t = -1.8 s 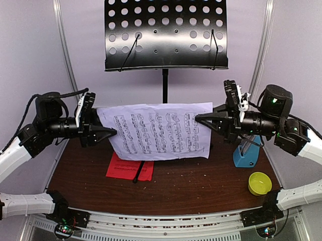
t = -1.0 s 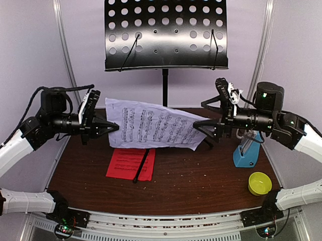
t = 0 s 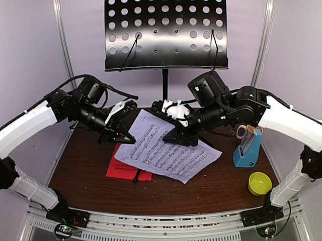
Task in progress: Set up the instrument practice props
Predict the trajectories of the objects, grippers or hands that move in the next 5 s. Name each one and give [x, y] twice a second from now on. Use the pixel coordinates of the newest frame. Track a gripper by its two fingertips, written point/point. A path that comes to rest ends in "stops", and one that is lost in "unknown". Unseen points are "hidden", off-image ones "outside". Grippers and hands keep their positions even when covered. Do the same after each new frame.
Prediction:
white sheet music: [164, 149] [164, 145] [179, 94] [185, 55] [189, 28] [183, 32] [184, 32] [179, 32] [170, 31] [163, 29] [154, 26]
robot's left gripper: [135, 142]/[135, 142] [135, 136]/[135, 141] [116, 94]/[120, 103] [109, 47]/[118, 51] [122, 40]/[131, 43] [131, 42]/[140, 45] [132, 46]/[137, 47] [135, 47]/[135, 47] [137, 46]/[137, 47] stops
robot's right gripper: [165, 140]/[167, 129] [165, 135]/[165, 135] [194, 84]/[194, 84] [212, 32]/[212, 32] [210, 12]/[210, 12] [205, 15]/[205, 15] [206, 15]/[206, 15] [207, 16]/[207, 16] [198, 13]/[198, 13] [182, 12]/[182, 12] [174, 7]/[174, 7]

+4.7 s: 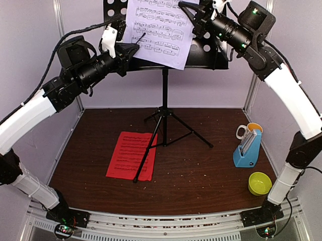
white sheet music: [159, 22] [150, 30] [147, 28] [145, 27] [145, 26] [143, 26] [142, 26] [141, 26] [139, 29] stops
robot's left gripper: [138, 47]/[139, 47] [140, 47]/[140, 47] [141, 47]/[141, 47] [142, 47]/[142, 47] [143, 47]/[144, 47] [145, 48]/[145, 48] [145, 48]/[145, 48] [145, 48]/[145, 48] [145, 48]/[145, 48] [142, 47]/[147, 50] [136, 42]/[146, 49]
robot's right gripper: [181, 4]/[181, 4] [168, 12]/[168, 12] [167, 8]/[169, 6] [163, 9]/[164, 8] [162, 9]/[163, 8] [158, 13]/[160, 10] [157, 15]/[164, 7] [159, 12]/[159, 12] [155, 17]/[159, 11] [154, 18]/[161, 9] [154, 19]/[163, 7]

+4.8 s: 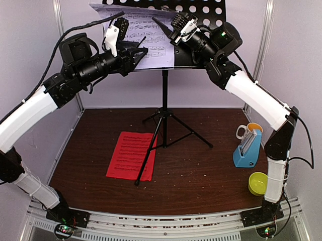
robot's left gripper: [140, 45]/[148, 51] [131, 39]/[142, 46] [128, 19]/[138, 24] outside outside outside/[124, 3] [63, 41]/[76, 38] [85, 114]/[95, 110] [90, 129]/[99, 125] [95, 148]/[103, 145] [107, 155]/[113, 153]
robot's right gripper: [154, 18]/[162, 8] [157, 16]/[168, 5] [163, 9]/outside [162, 13]/[177, 3] [165, 14]/outside [177, 12]/outside [209, 13]/[233, 11] [194, 100]/[210, 97] [186, 130]/[199, 133] [170, 148]/[180, 154] [162, 155]/[171, 162]

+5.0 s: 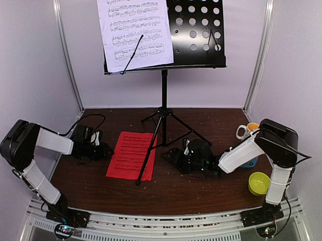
red sheet music: [133, 155] [146, 155] [154, 155] [154, 155] [154, 155] [157, 156] [171, 157] [188, 153] [204, 140] [198, 128] [188, 123]
robot's left gripper: [108, 155]/[114, 153] [127, 154]/[132, 153] [133, 154]/[137, 153] [126, 149]/[133, 148] [125, 153]/[132, 152] [136, 153]/[141, 151] [135, 154]/[142, 153] [119, 123]/[129, 125] [132, 133]/[141, 135] [146, 125]/[151, 121] [151, 126]/[153, 120]
robot's right gripper: [162, 155]/[171, 163] [164, 160]/[169, 167] [170, 167]/[171, 168] [186, 167]/[188, 169] [175, 161]/[177, 166] [172, 162]/[174, 166] [183, 167]/[183, 167] [200, 152]/[200, 152] [210, 132]/[210, 132] [209, 115]/[209, 115] [194, 112]/[194, 112]

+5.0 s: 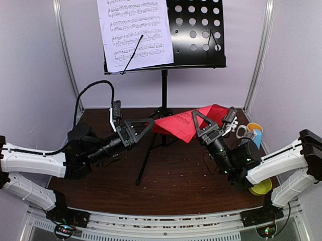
red sheet music: [188, 123] [177, 127] [160, 131] [147, 139] [142, 161] [139, 167] [159, 176] [160, 178] [167, 150] [178, 118] [186, 102]
robot's left gripper: [151, 126]/[153, 120] [152, 125]/[152, 121] [144, 121]/[144, 121] [143, 125]/[143, 125] [134, 168]/[134, 168] [130, 176]/[130, 176] [128, 173]/[128, 173] [128, 174]/[128, 174] [126, 143]/[124, 164] [122, 113]/[129, 139] [137, 101]/[144, 120]
robot's right gripper: [194, 112]/[194, 112] [183, 116]/[183, 116] [182, 129]/[183, 130] [196, 139]/[202, 136] [193, 149]/[199, 130] [186, 162]/[185, 134] [173, 179]/[170, 150] [160, 171]/[160, 166] [176, 153]/[176, 153] [205, 113]/[205, 113] [219, 104]/[219, 104]

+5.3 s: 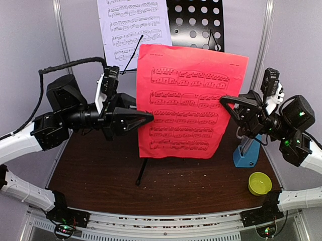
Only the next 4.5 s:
red sheet music: [187, 102] [181, 59] [174, 27] [171, 24] [167, 24] [169, 21] [170, 20] [176, 23] [182, 25] [187, 26]
robot's left gripper: [154, 109]/[153, 116] [151, 60]/[151, 60] [143, 10]/[143, 10] [145, 14]/[145, 14] [144, 15]/[144, 15] [145, 13]/[146, 13] [145, 12]/[145, 12] [154, 17]/[154, 17] [160, 17]/[160, 17] [167, 18]/[167, 18]
robot's right gripper: [221, 97]/[221, 97] [225, 67]/[226, 64] [232, 38]/[242, 40] [218, 42]/[228, 43] [219, 39]/[230, 42] [209, 38]/[221, 41] [214, 40]/[215, 40] stops

